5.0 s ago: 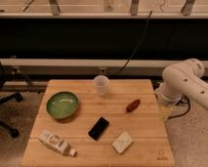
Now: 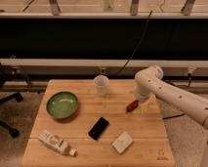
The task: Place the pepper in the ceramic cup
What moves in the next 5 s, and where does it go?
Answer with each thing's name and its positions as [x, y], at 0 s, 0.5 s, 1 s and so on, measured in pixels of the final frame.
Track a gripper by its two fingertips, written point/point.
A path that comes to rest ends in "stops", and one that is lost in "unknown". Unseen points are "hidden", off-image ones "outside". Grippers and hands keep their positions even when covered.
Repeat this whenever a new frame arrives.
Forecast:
robot's right gripper: [141, 113]/[130, 96] [141, 113]/[130, 97] [141, 113]/[129, 97] [141, 113]/[129, 97] [140, 113]/[128, 98] [140, 113]/[128, 98] [139, 113]/[126, 99] [138, 114]/[126, 100] [134, 110]/[130, 105] [133, 106]/[132, 105] [133, 104]/[132, 103]

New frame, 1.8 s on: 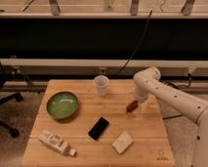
dark red pepper: [133, 106] [133, 106] [133, 105] [132, 105] [132, 104] [132, 103] [132, 103] [129, 101] [126, 97] [122, 94] [118, 91]
robot's right gripper: [140, 113]/[128, 97] [140, 113]/[128, 98] [139, 113]/[127, 98] [138, 114]/[126, 99] [135, 112]/[128, 103] [132, 108]/[132, 107] [133, 105]/[132, 104] [131, 99]/[130, 99] [128, 93]/[127, 92] [121, 87]/[120, 87] [116, 85]/[115, 84]

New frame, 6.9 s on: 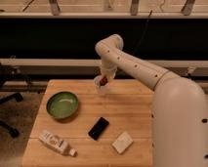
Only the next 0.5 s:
robot's right gripper: [112, 87]/[100, 76] [106, 80]/[102, 76]

